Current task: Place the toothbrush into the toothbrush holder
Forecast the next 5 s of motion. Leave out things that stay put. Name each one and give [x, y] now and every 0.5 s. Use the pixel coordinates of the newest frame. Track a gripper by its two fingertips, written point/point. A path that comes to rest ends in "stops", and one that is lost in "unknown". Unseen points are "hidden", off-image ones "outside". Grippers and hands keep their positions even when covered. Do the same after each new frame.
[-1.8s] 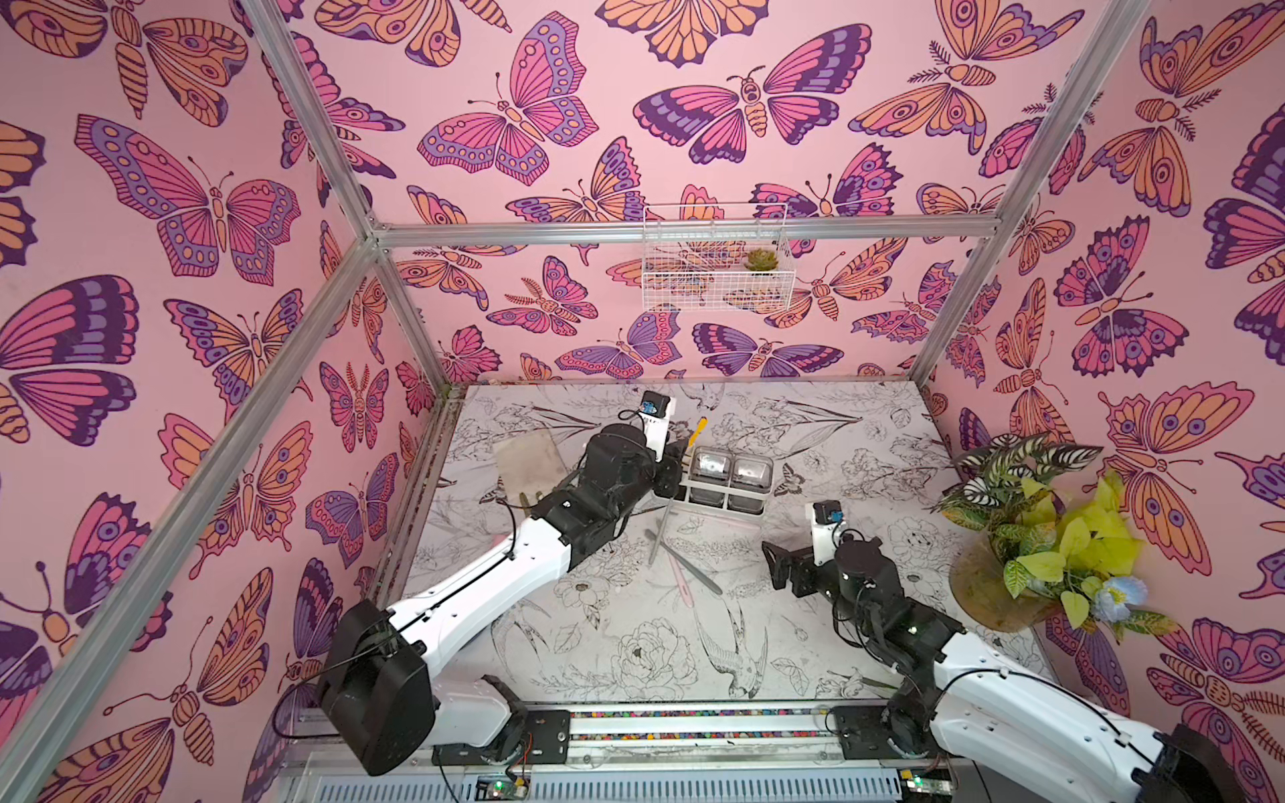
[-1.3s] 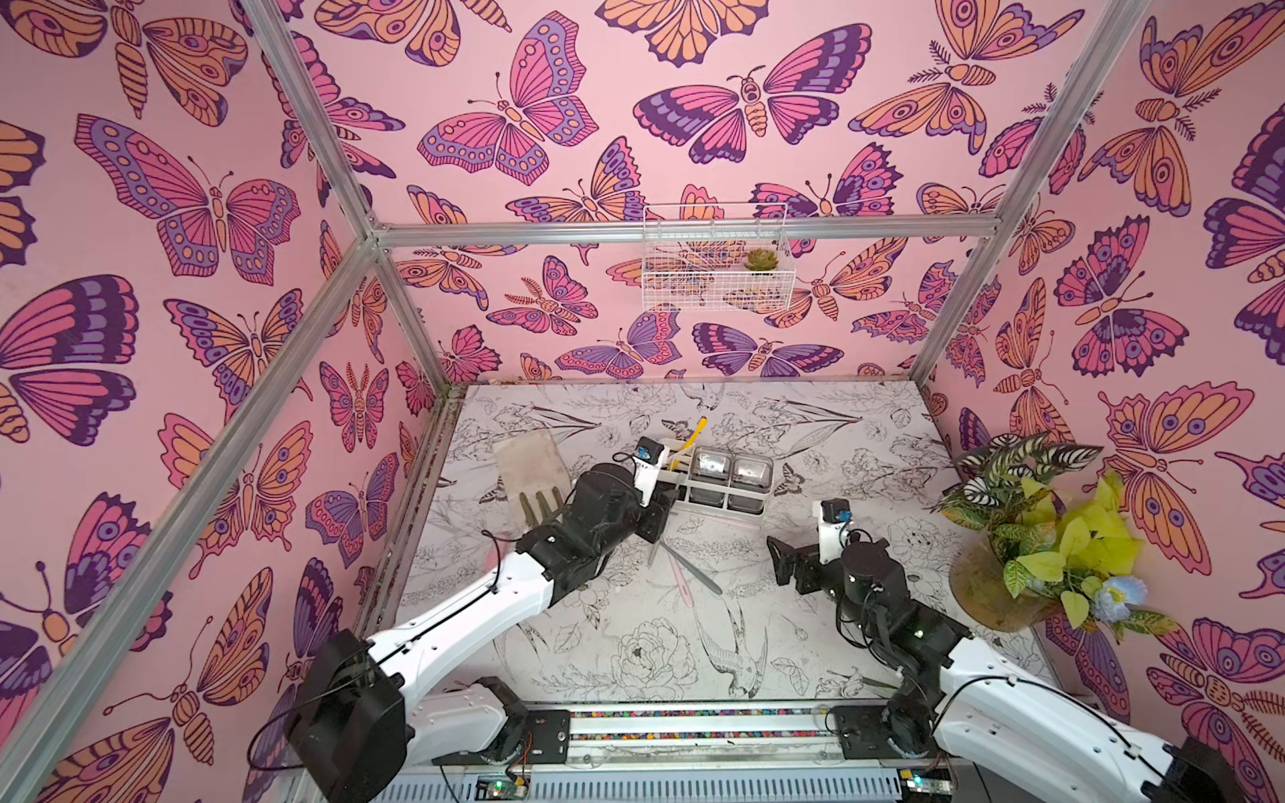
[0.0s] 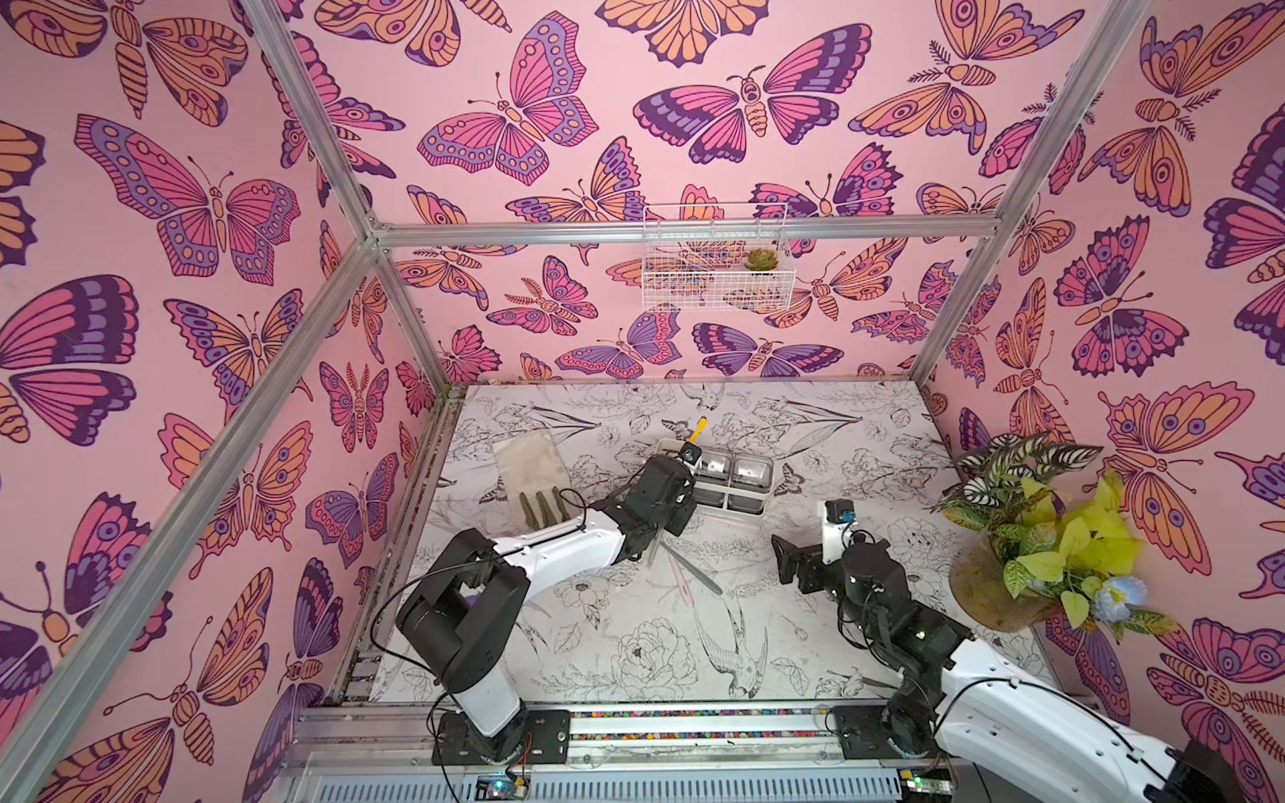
slim pale toothbrush: [657, 536] [657, 536] [657, 535] [657, 532] hidden hidden hidden [668, 424] [663, 422] [666, 429] [669, 436]
left gripper: [673, 514]/[689, 520] [674, 514]/[687, 519] [677, 514]/[684, 518] [679, 510]/[683, 512] [685, 484]/[689, 486] [691, 446]/[695, 448] [686, 414]/[690, 416] [679, 399]/[683, 401] [671, 389]/[675, 391] [672, 402]/[676, 404] [672, 412]/[677, 414]

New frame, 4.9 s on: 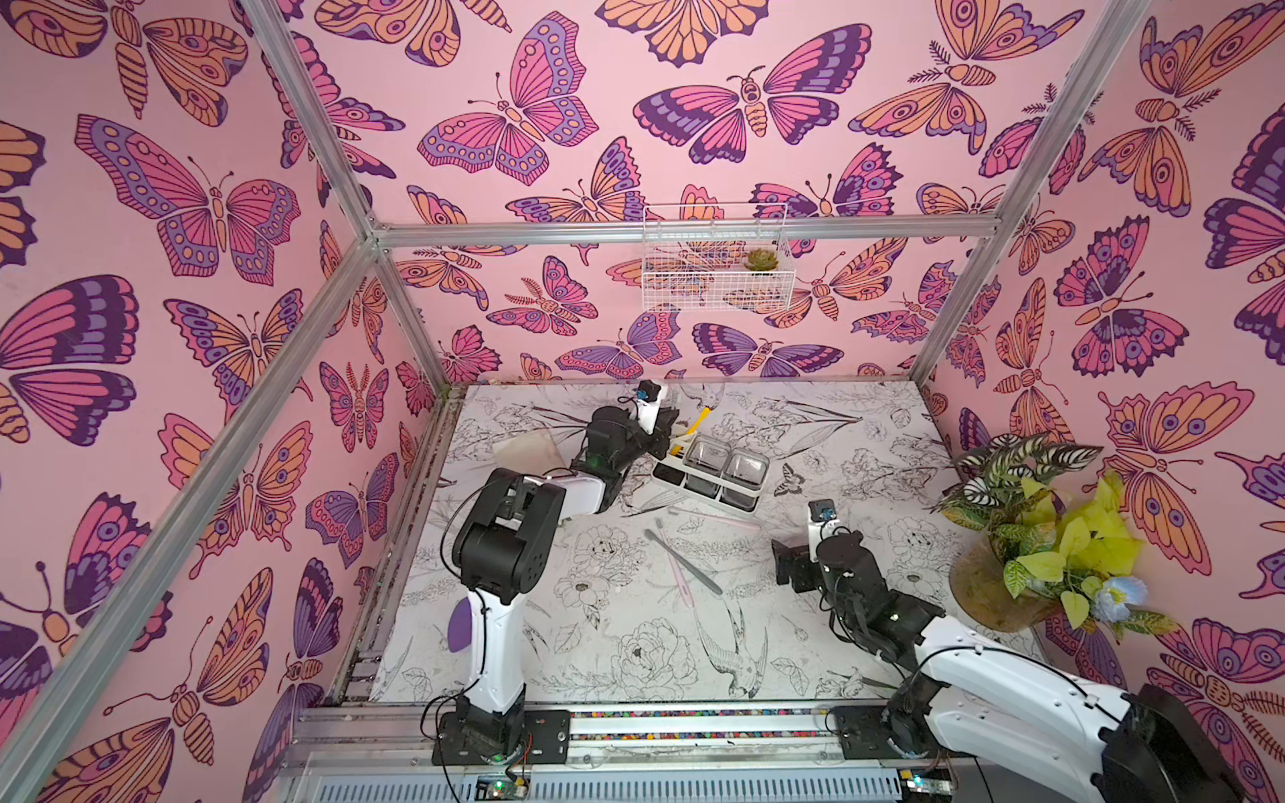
left gripper: [673, 412]/[677, 414] [671, 413]/[677, 416] [667, 409]/[682, 417] [671, 408]/[687, 413] [657, 441]/[673, 445] [632, 492]/[648, 494] [623, 514]/[640, 516] [625, 521]/[641, 523] stops
right gripper: [771, 542]/[785, 544] [771, 542]/[785, 544] [770, 542]/[785, 544] [766, 544]/[782, 544] [749, 550]/[765, 546] [734, 560]/[750, 552] [722, 565]/[738, 555] [708, 567]/[723, 557] [697, 568]/[711, 558] [702, 566]/[710, 559] [710, 561]/[714, 557]

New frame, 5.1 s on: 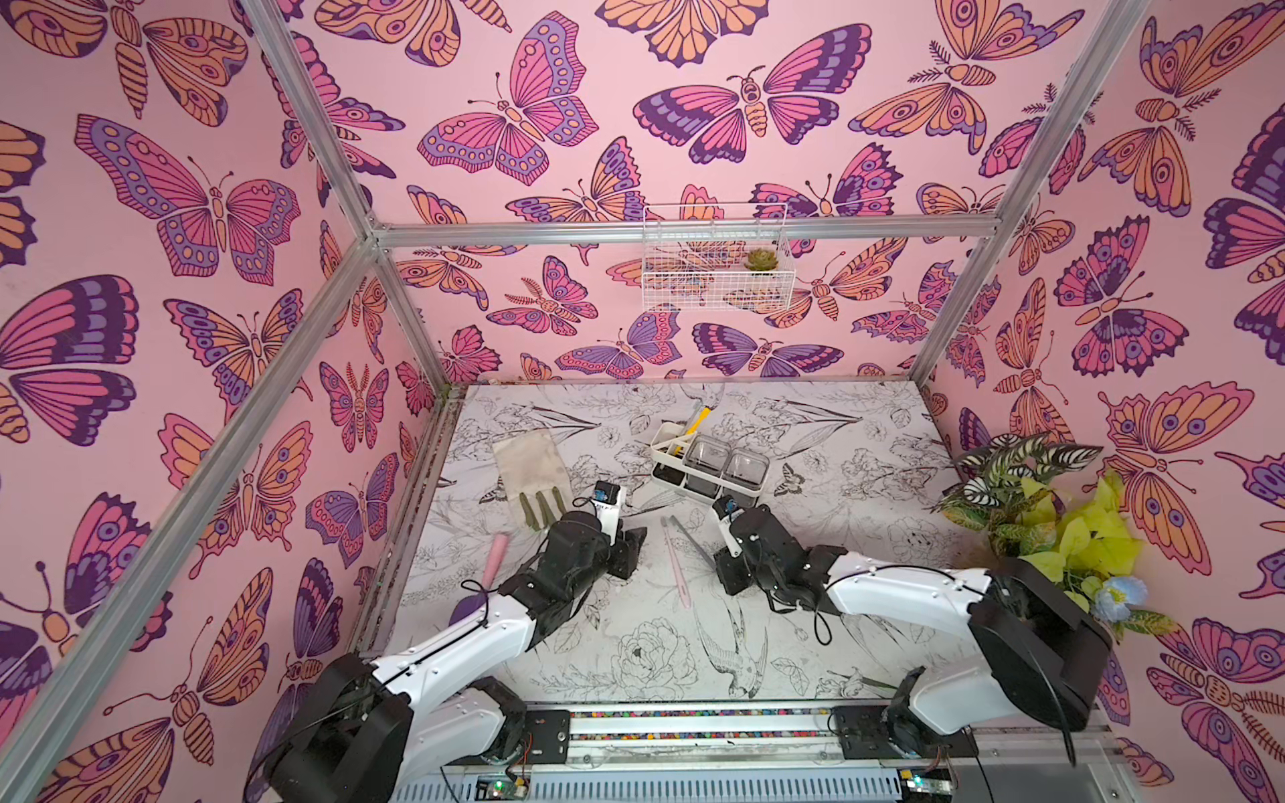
left gripper: [632, 528]/[646, 530] [636, 528]/[650, 532] [636, 528]/[653, 530] [635, 525]/[651, 527] [636, 529]/[652, 532] [649, 526]/[663, 532] [663, 519]/[675, 527] [667, 514]/[677, 522] [668, 509]/[678, 517] stops
right gripper: [713, 560]/[717, 556] [715, 560]/[719, 556] [705, 562]/[711, 558] [700, 560]/[706, 556] [702, 560]/[706, 556] [711, 556]/[715, 552] [707, 556]/[711, 552] [697, 558]/[701, 554] [691, 558]/[695, 554] stops

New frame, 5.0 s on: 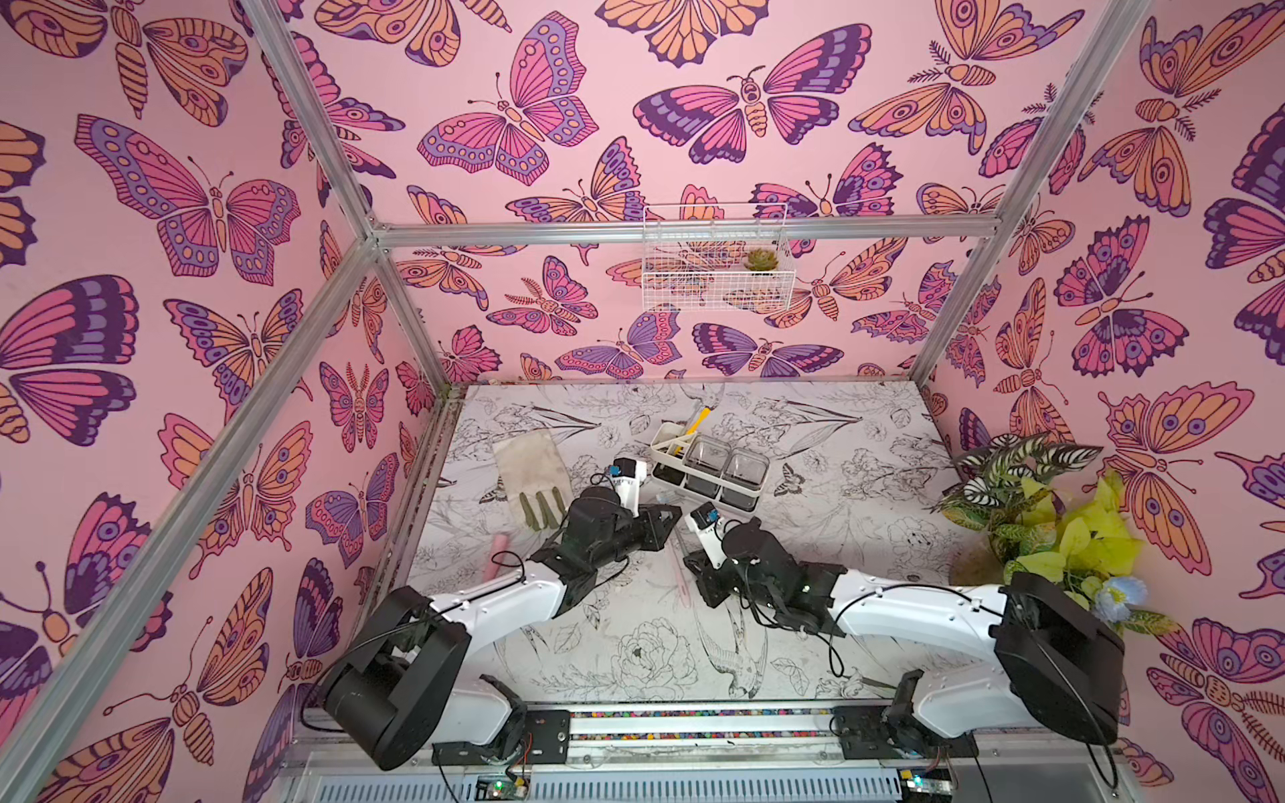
grey toothbrush: [685, 552] [677, 558] [670, 552] [664, 534] [661, 508] [673, 464] [677, 434] hidden hidden [674, 428] [673, 428]
left gripper: [671, 504]/[683, 512] [669, 510]/[675, 514] [664, 510]/[669, 512] [661, 495]/[665, 497] [659, 470]/[663, 472] [671, 426]/[675, 428] [687, 397]/[691, 399] [698, 392]/[702, 394] [695, 396]/[699, 398] [687, 400]/[692, 402] [682, 404]/[686, 406]
right gripper: [683, 560]/[689, 554] [681, 562]/[697, 552] [701, 559]/[717, 552] [730, 559]/[746, 554] [765, 560]/[781, 558] [753, 568]/[765, 558] [741, 576]/[753, 564] [736, 588]/[748, 576] stops

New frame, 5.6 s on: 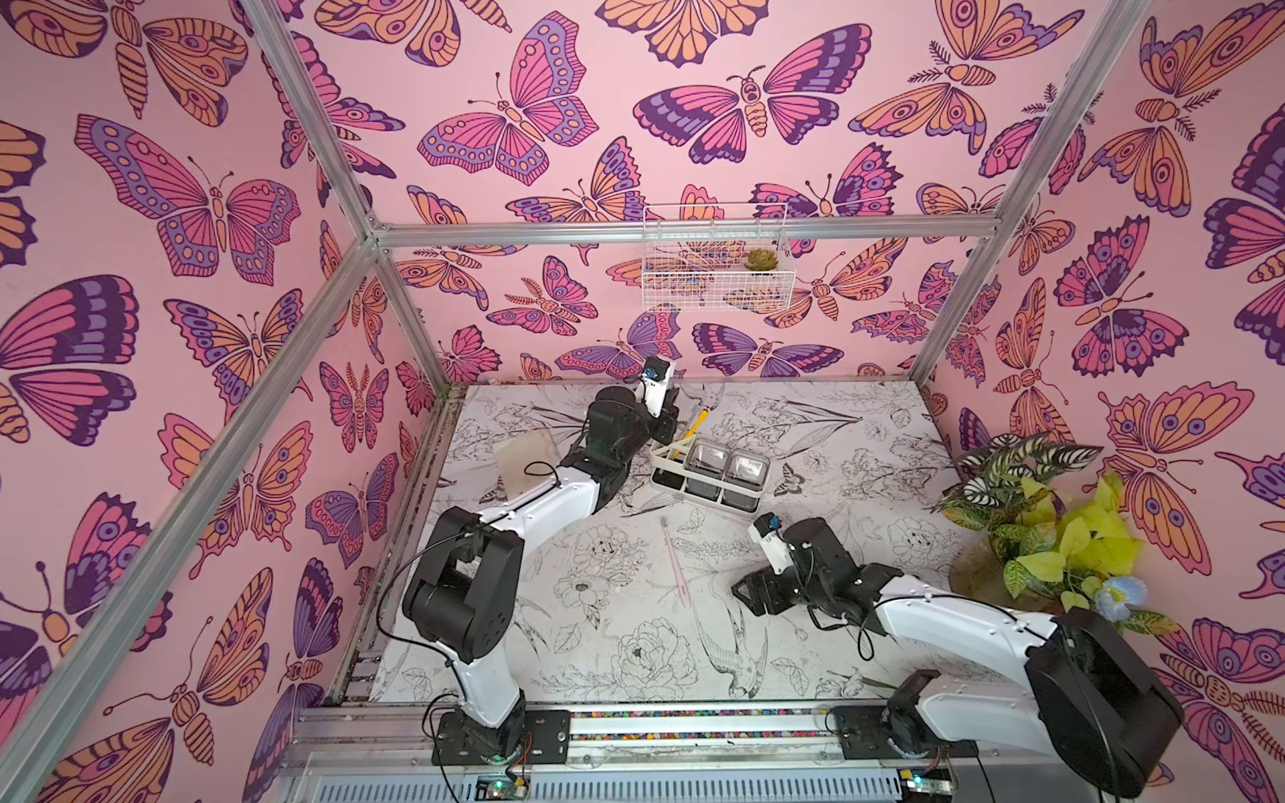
left gripper: [675, 408]/[679, 410] [676, 412]/[680, 414] [675, 419]/[679, 421] [675, 425]/[679, 427] [675, 431]/[679, 433] [675, 435]/[679, 437] [674, 437]/[679, 439] [671, 439]/[679, 442] [665, 438]/[681, 444] [661, 434]/[677, 440] [656, 450]/[672, 455]

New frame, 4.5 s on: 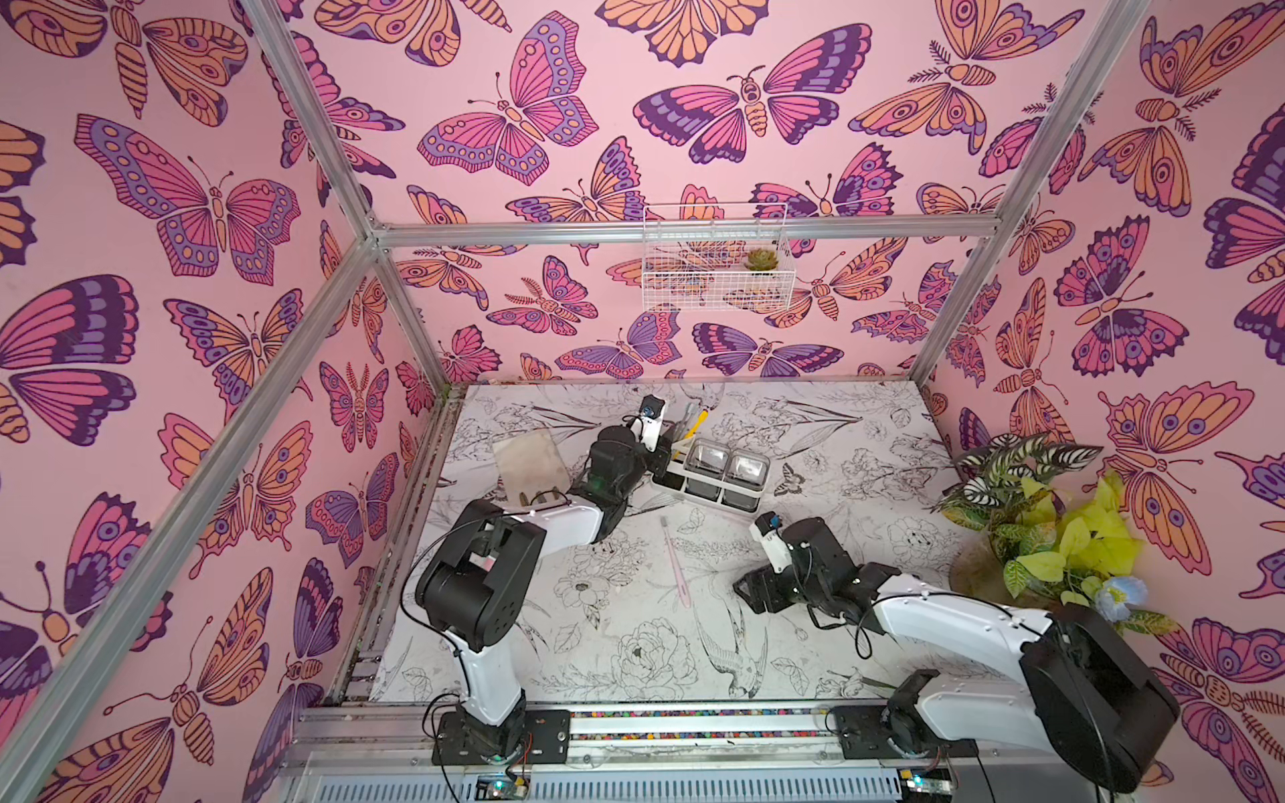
left gripper: [661, 434]/[677, 440] [656, 450]/[672, 455] [634, 497]/[653, 499] [626, 526]/[644, 528] [625, 528]/[642, 530] stops
right gripper: [733, 586]/[745, 576] [736, 579]/[748, 569] [736, 559]/[749, 547] [728, 532]/[740, 520] [733, 540]/[745, 528] [734, 535]/[746, 526] [733, 528]/[745, 520] [728, 525]/[740, 517] [728, 532]/[740, 524] [729, 538]/[743, 530] [731, 529]/[743, 519]

